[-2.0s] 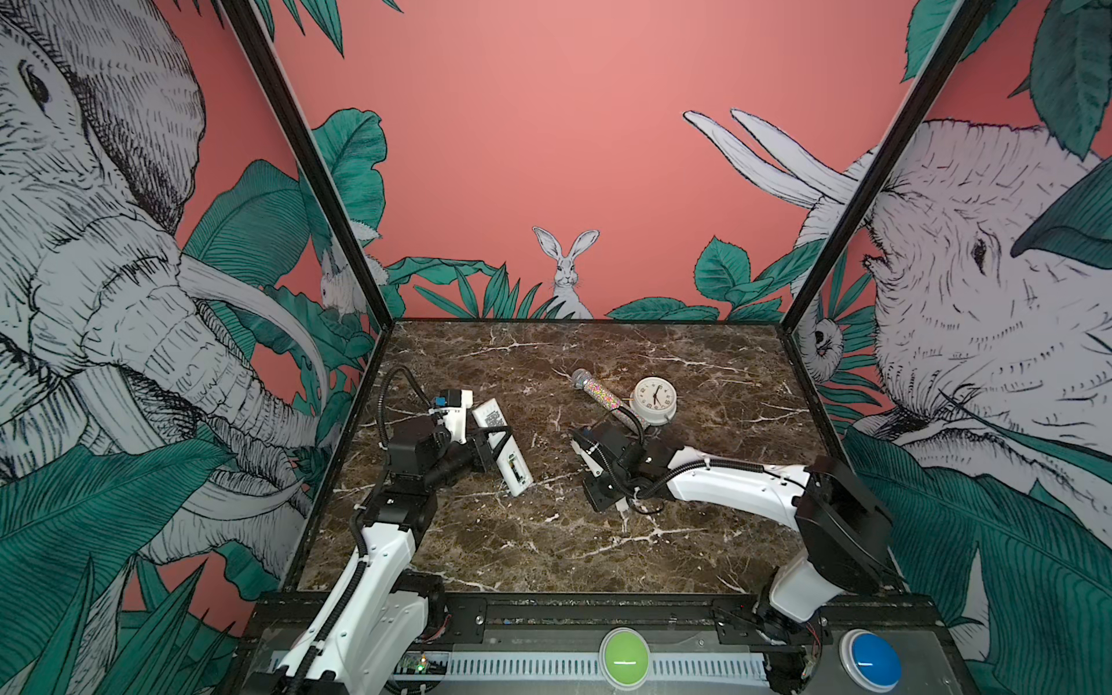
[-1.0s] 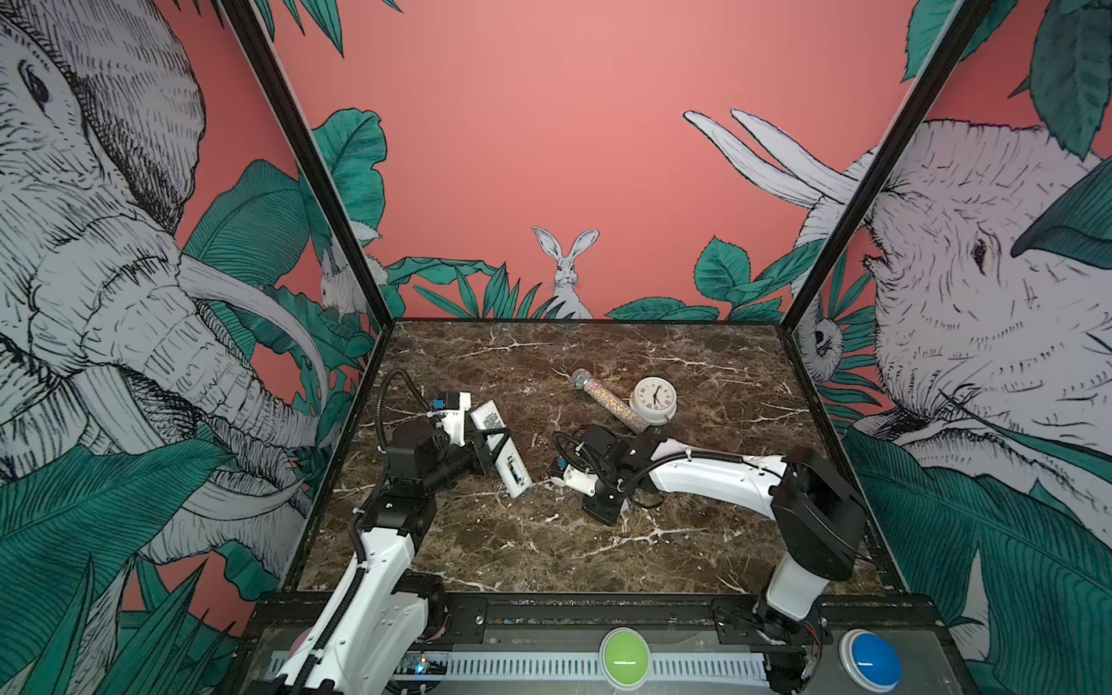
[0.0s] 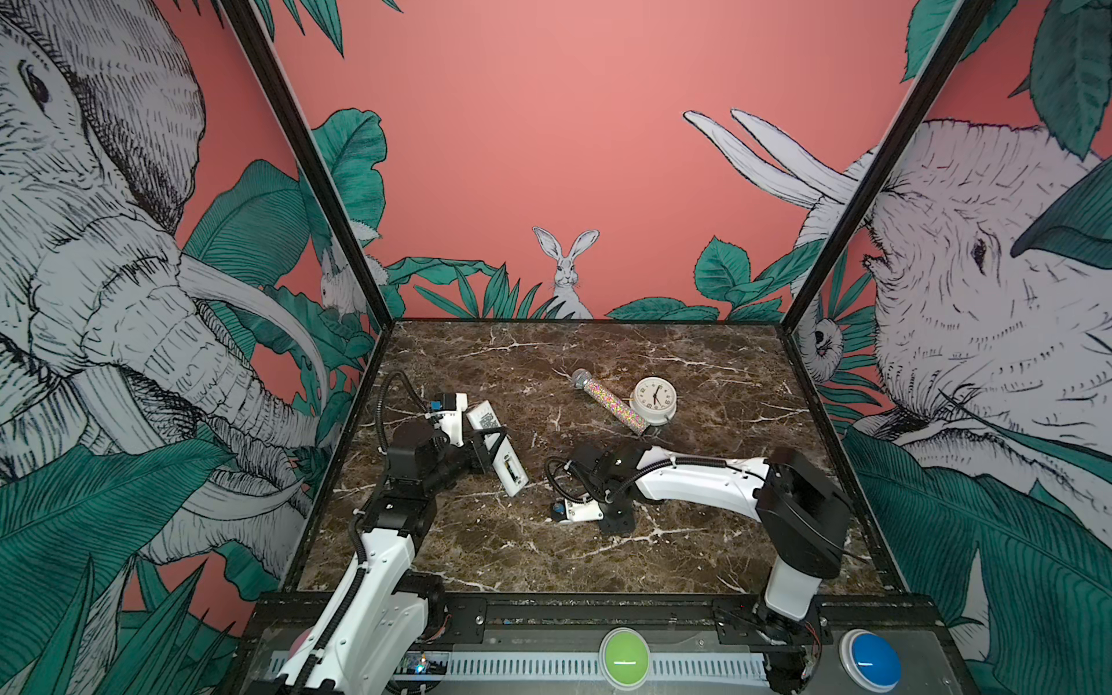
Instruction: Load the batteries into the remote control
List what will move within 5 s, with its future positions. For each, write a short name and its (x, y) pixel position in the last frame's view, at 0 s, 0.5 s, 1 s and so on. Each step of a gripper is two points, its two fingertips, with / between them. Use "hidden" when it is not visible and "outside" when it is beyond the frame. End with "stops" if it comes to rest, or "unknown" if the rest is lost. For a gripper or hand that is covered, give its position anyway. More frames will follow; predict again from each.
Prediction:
robot's right gripper: (605, 523)/(604, 520) (599, 526)/(599, 523) (598, 530)/(596, 521) (594, 531)/(591, 514) (579, 489)/(602, 469) (608, 502)/(637, 516) (605, 512)/(630, 527) (594, 514)/(614, 526) (600, 522)/(617, 532) (604, 525)/(607, 526) (595, 517)/(598, 517)

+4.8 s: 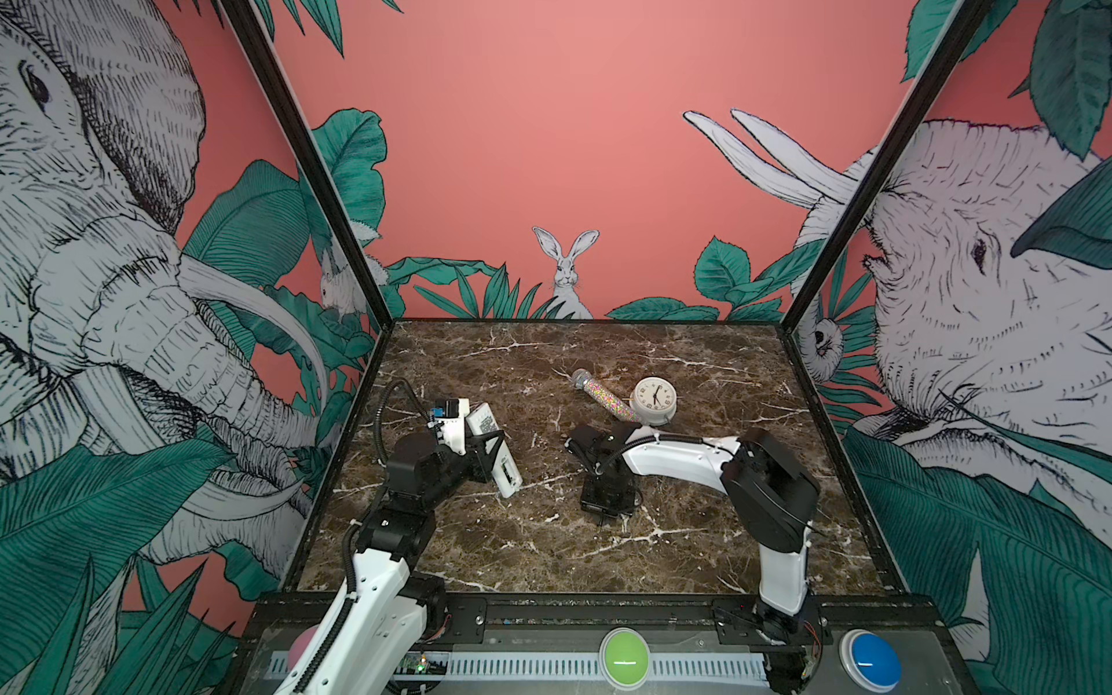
white remote control: (493, 450) (498, 454) (504, 455) (503, 454) (503, 452) (509, 449) (522, 442) stops
small black battery: (603, 518) (606, 516) hidden hidden hidden (614, 525) (601, 504) (576, 474) (565, 466) (557, 463) (552, 461)
robot's left gripper: (498, 433)/(504, 434) (504, 437)/(510, 437) (508, 439)/(513, 438) (506, 437)/(512, 437) (506, 435)/(511, 434) (510, 432)/(515, 432) (528, 426)/(532, 426) stops
robot's right gripper: (598, 521)/(600, 522) (606, 512)/(608, 511) (612, 512)/(614, 511) (610, 516)/(620, 510) (614, 520)/(623, 514) (615, 521)/(617, 520) (589, 484)/(591, 483) (566, 464)/(568, 463) (561, 466)/(563, 465) stops

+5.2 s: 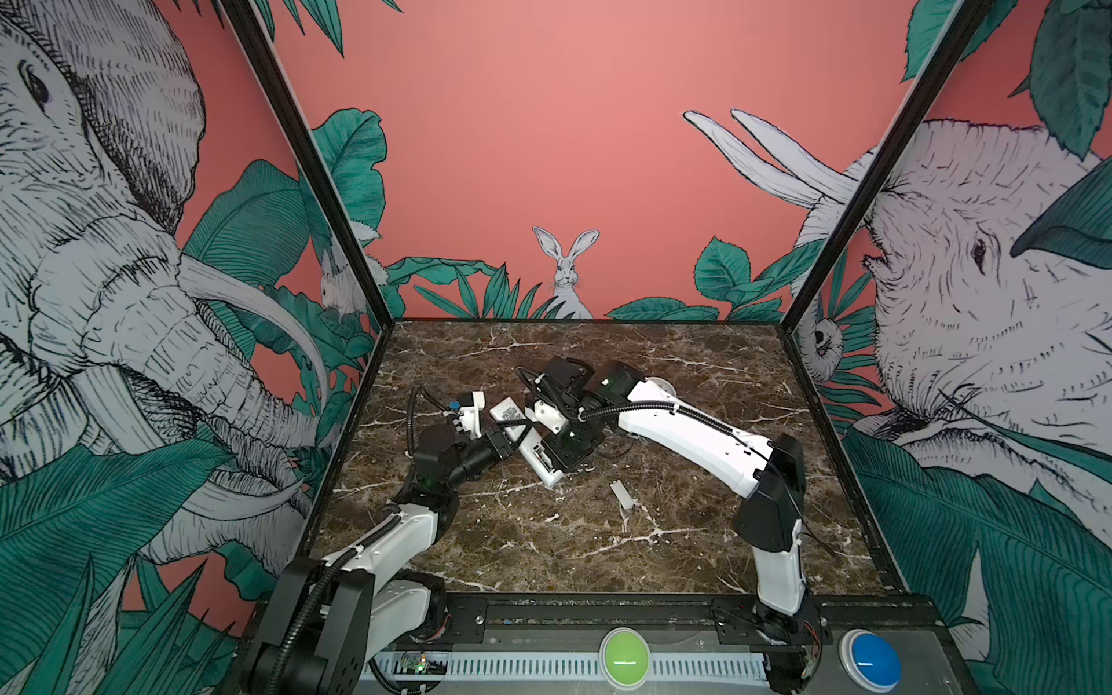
robot's right gripper: (554, 467)/(556, 466) (555, 467)/(556, 465) (554, 468)/(556, 466) (554, 468)/(556, 467) (550, 466)/(554, 464) (546, 467)/(556, 460) (545, 466)/(557, 457) (542, 467)/(554, 457) (561, 491)/(565, 472) stops

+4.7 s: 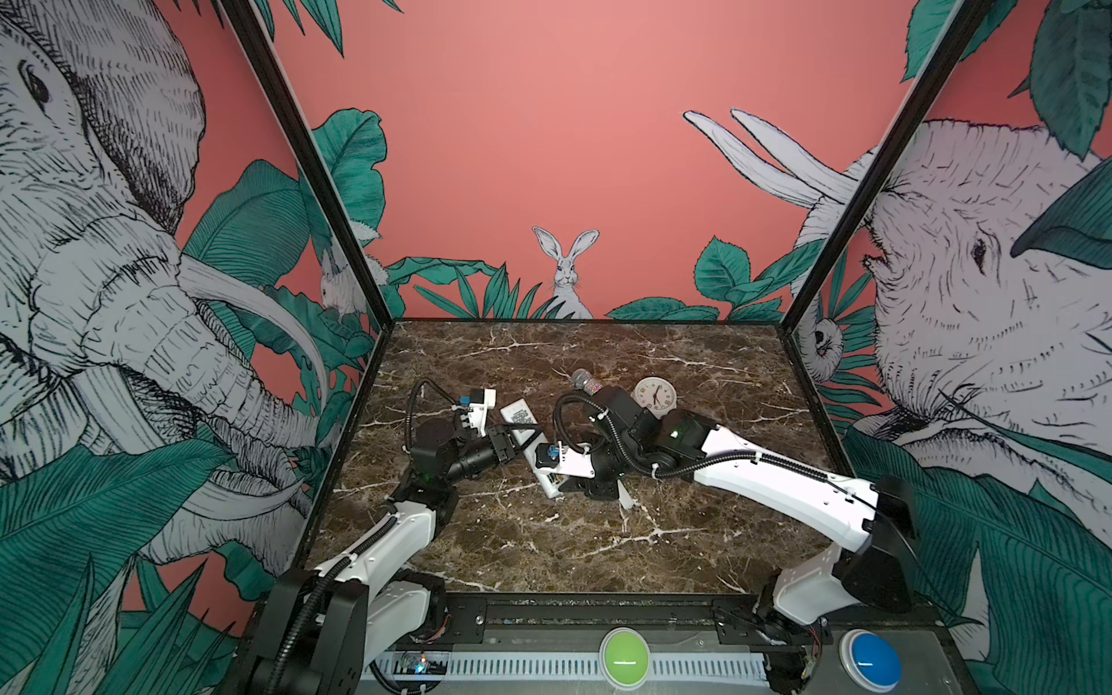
robot's right gripper: (560, 491)/(559, 477) (556, 485)/(556, 477) (554, 481)/(553, 475) (553, 475)/(553, 472) (552, 472)/(552, 469) (551, 470)/(551, 467) (549, 468)/(549, 465) (552, 465)/(556, 445) (591, 470)/(609, 443) (602, 488)/(628, 466) (604, 492)/(627, 474)

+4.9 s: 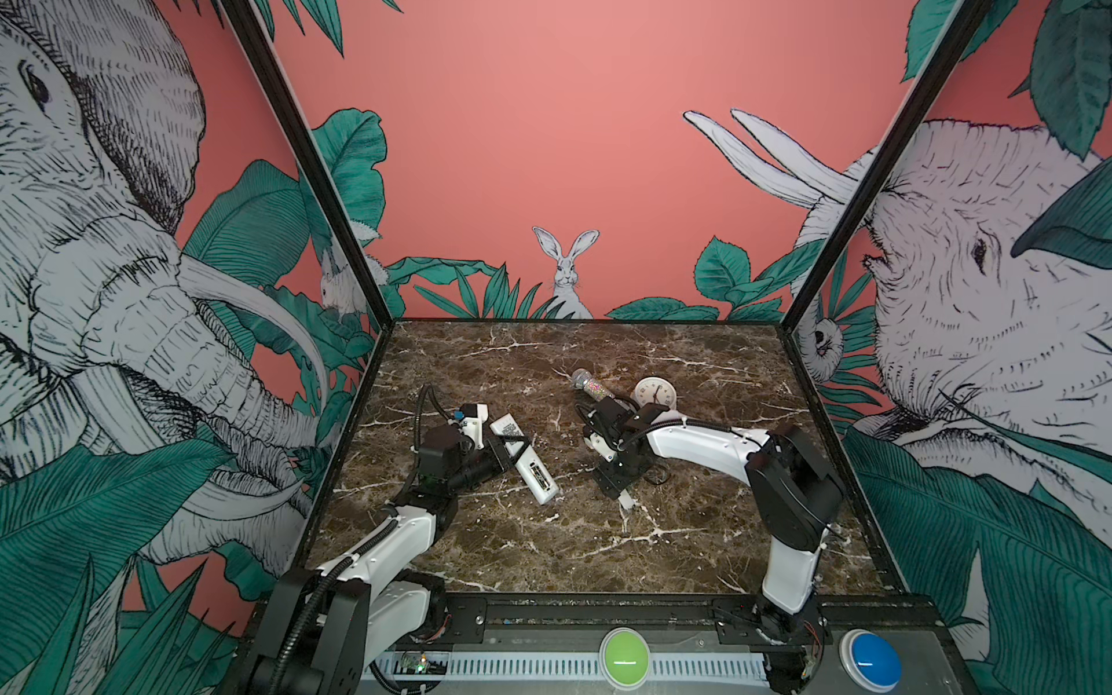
robot's right gripper: (604, 491)/(628, 472) (607, 491)/(625, 477) (611, 488)/(624, 479) (613, 487)/(622, 480) (610, 490)/(619, 482) (603, 494)/(618, 481) (610, 498)/(625, 486) (611, 497)/(622, 489) (610, 497)/(622, 489) (611, 496)/(618, 490) (599, 490)/(605, 484)

